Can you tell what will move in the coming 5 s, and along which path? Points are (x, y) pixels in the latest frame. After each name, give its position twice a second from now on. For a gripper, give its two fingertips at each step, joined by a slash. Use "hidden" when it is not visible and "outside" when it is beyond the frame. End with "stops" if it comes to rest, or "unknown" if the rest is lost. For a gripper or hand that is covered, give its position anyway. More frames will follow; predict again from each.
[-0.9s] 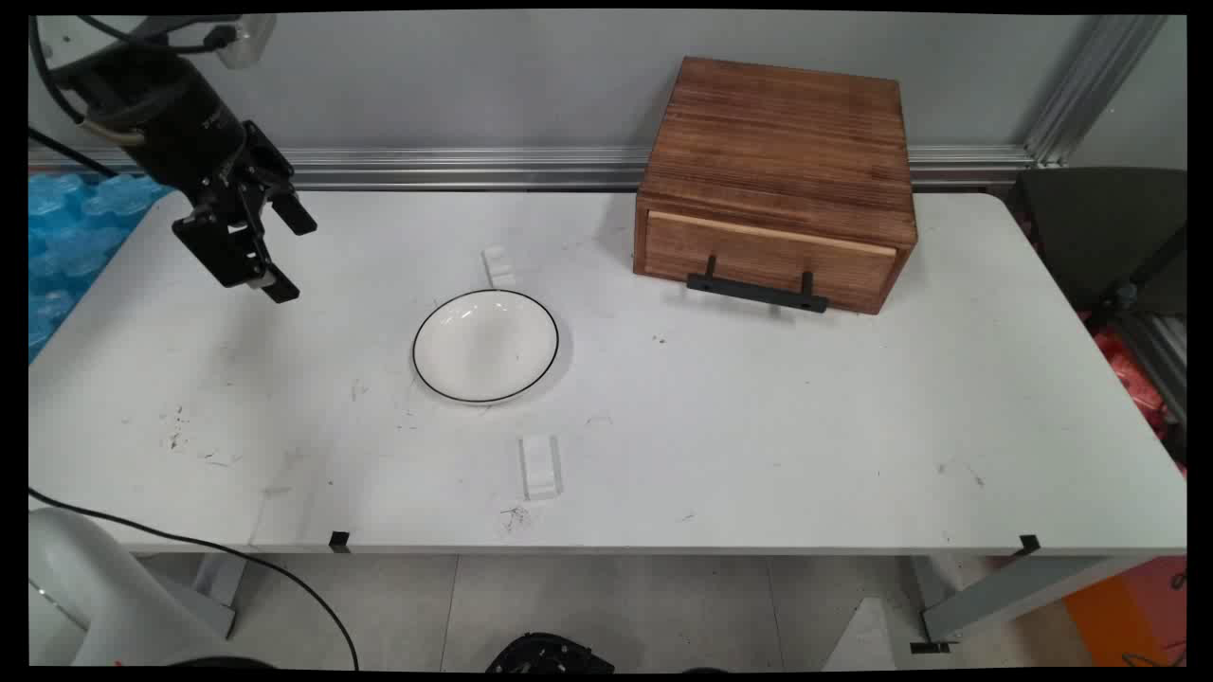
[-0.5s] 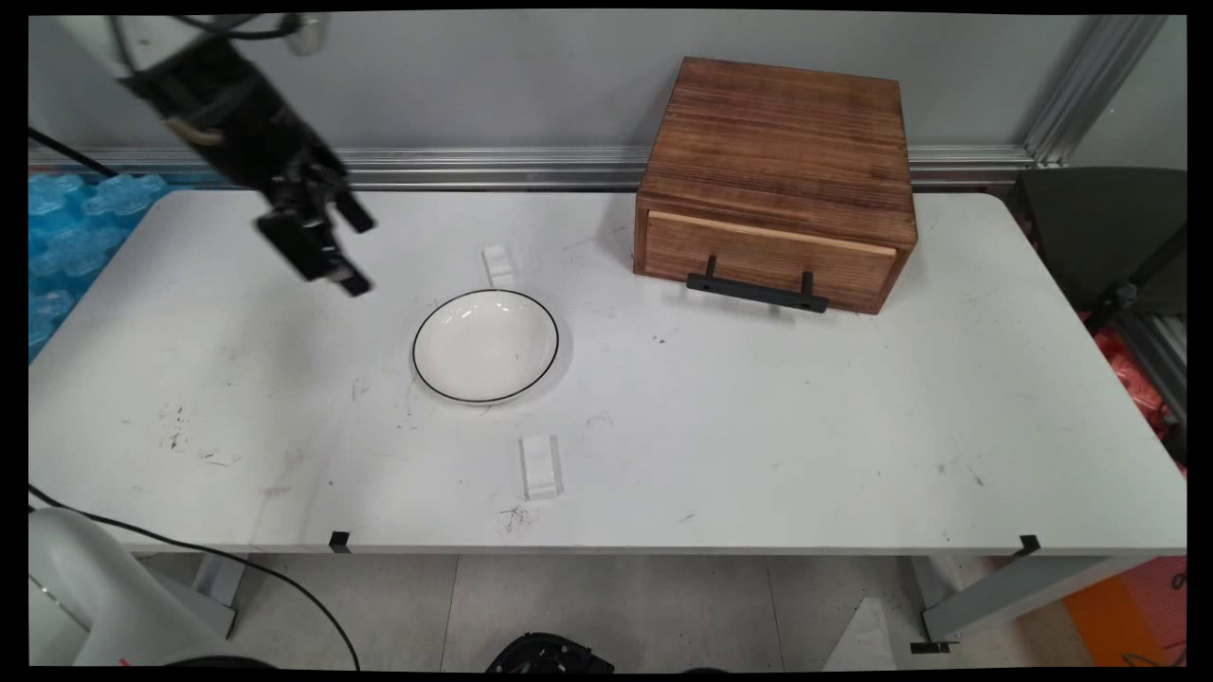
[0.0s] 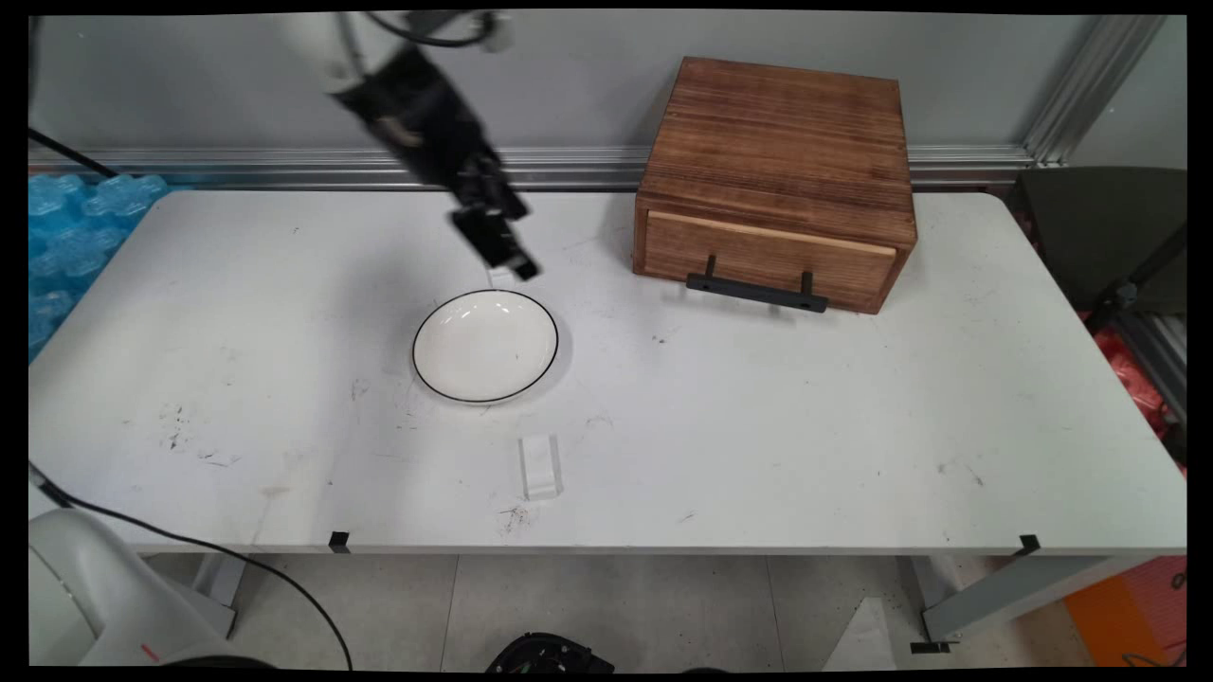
wooden drawer with black handle: (766, 261) (766, 261) (766, 261) (766, 261) (766, 261) (766, 261) (766, 266) (765, 278) (764, 292) (763, 306) (761, 320)
black robot gripper: (531, 275)/(521, 214) (648, 279)/(632, 219) (705, 291)/(701, 234) (747, 316)/(740, 255) (756, 332)/(751, 272) (759, 347)/(756, 286) (760, 363)/(757, 299) (758, 388)/(754, 321) (749, 420)/(746, 350) (743, 453)/(740, 380) (728, 486)/(728, 410)

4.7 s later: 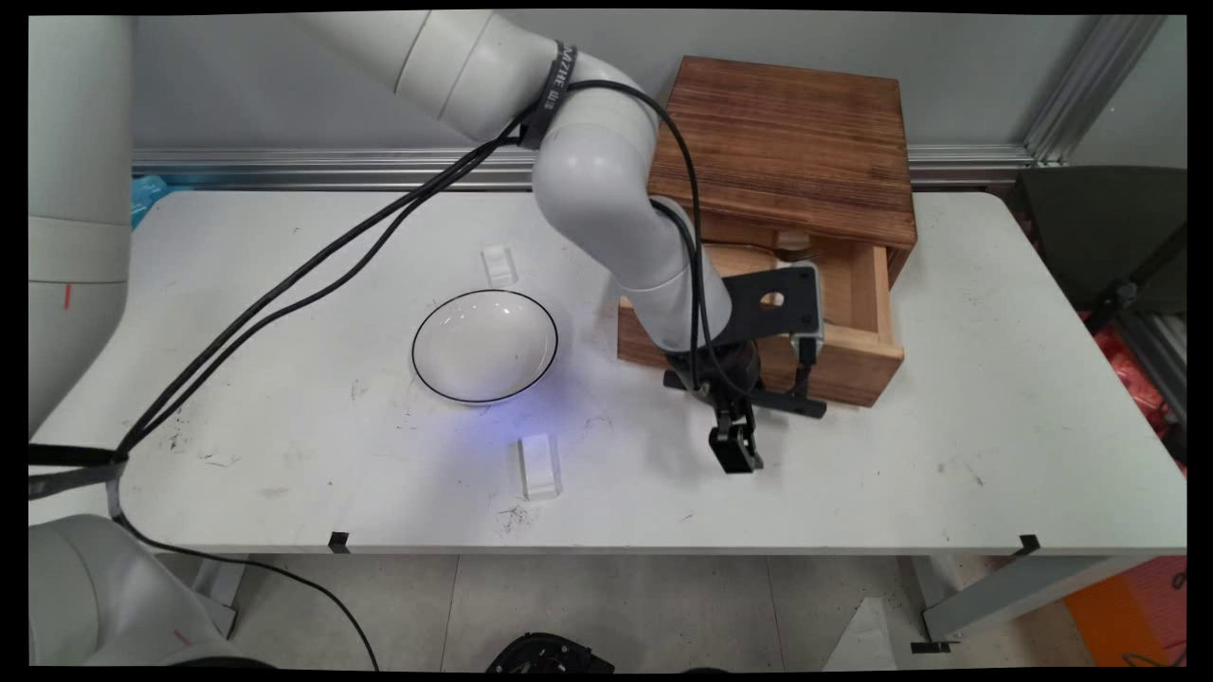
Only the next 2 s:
wooden drawer with black handle: (762, 313) (760, 327) (758, 341) (757, 349) (755, 356)
metal fork: (752, 248) (751, 267) (749, 286) (747, 294) (746, 301)
black robot gripper: (741, 468)/(737, 394) (717, 501)/(720, 423) (694, 534)/(703, 453) (672, 548)/(686, 465) (658, 561)/(673, 477)

